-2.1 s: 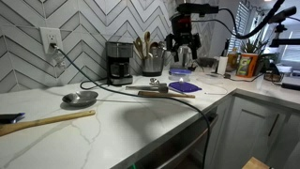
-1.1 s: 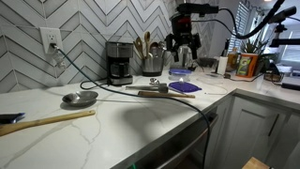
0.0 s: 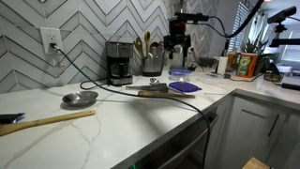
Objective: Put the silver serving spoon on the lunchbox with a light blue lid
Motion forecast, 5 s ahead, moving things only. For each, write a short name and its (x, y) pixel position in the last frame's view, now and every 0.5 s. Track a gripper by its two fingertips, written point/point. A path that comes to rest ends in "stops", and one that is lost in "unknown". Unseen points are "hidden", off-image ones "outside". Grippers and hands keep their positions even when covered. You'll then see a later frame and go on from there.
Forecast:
silver serving spoon: (164, 83) (164, 83) (164, 83) (164, 83) (164, 83) (164, 83) (164, 83) (164, 83) (165, 82) (166, 80) (167, 78)
gripper: (185, 57)/(172, 59) (178, 64)/(167, 67) (176, 71)/(166, 73) (174, 74)/(164, 76) (173, 74)/(164, 76) (169, 75)/(160, 77) (166, 79)/(159, 80) (163, 82)/(159, 84) (163, 85)/(159, 86) (162, 86)/(161, 86) (163, 77)/(162, 77)

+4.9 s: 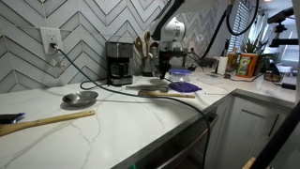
silver serving spoon: (166, 79) (173, 68) (176, 64) (177, 62) (180, 62) (181, 64) (182, 66) (182, 68) stops
gripper: (162, 79)/(161, 79) (170, 66)/(169, 66) (172, 64)/(171, 64) (173, 62)/(172, 62) (177, 62)/(176, 62) (177, 65)/(176, 65) (178, 69)/(177, 70) (180, 70)/(179, 70) (180, 69)/(178, 70) (181, 67)/(175, 68) (179, 59)/(170, 59)

